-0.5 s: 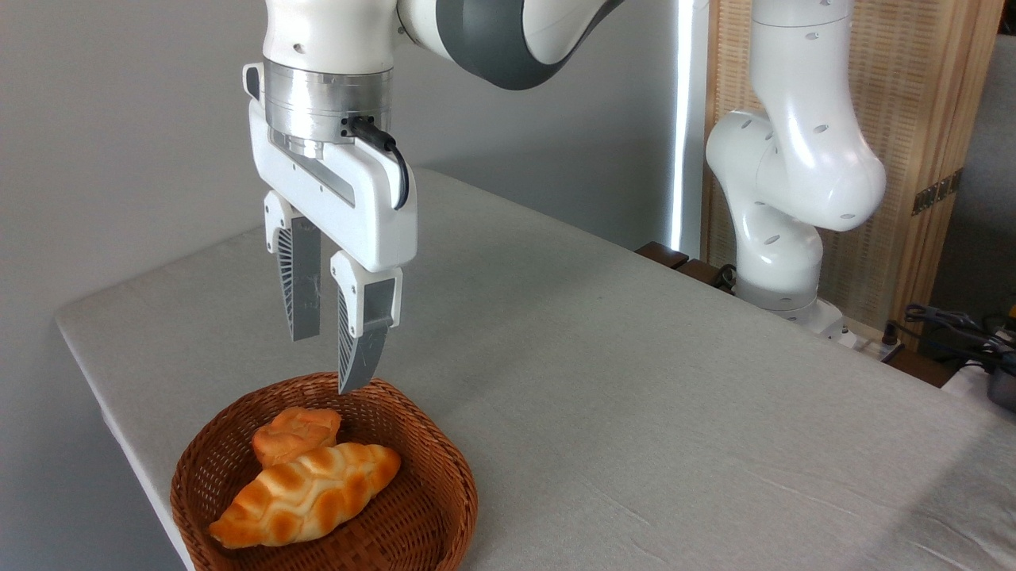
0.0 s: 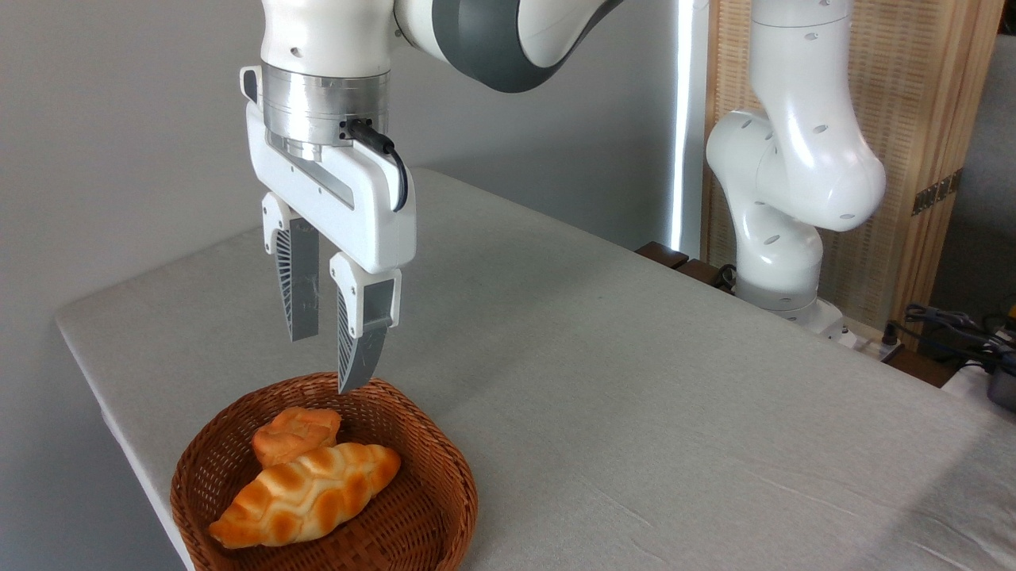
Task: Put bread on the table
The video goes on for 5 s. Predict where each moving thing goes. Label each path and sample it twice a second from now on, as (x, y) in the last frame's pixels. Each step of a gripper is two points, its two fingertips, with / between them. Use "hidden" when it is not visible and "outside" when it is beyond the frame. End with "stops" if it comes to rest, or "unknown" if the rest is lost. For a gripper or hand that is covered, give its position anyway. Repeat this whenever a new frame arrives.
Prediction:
robot gripper: (303, 338)/(351, 390) (321, 338)/(373, 386) (339, 338)/(396, 382) (327, 359)/(382, 403) (308, 385)/(359, 430) (288, 412)/(336, 458) (297, 462)/(351, 509) (306, 481)/(357, 525) (306, 482)/(357, 525) (310, 483)/(348, 515) (316, 466)/(345, 490)

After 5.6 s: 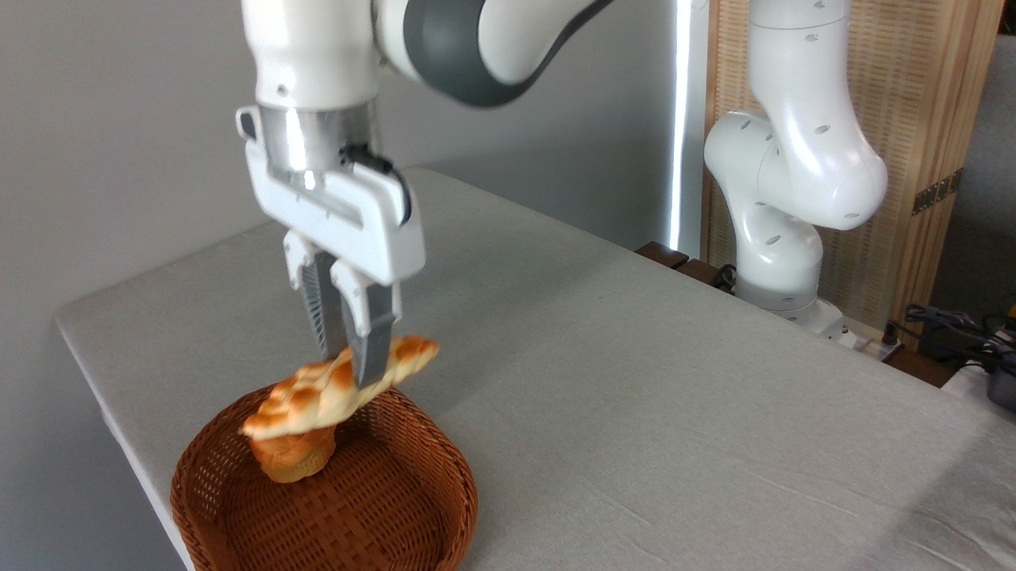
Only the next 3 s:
long braided bread loaf: (336, 389) (448, 328) (477, 321) (491, 341) (506, 367) stops
robot gripper: (333, 360)/(368, 385) (440, 306)/(476, 328) (469, 302)/(501, 322) (442, 309)/(477, 335) (390, 312)/(434, 349) (376, 328)/(424, 371) (380, 319)/(434, 361)

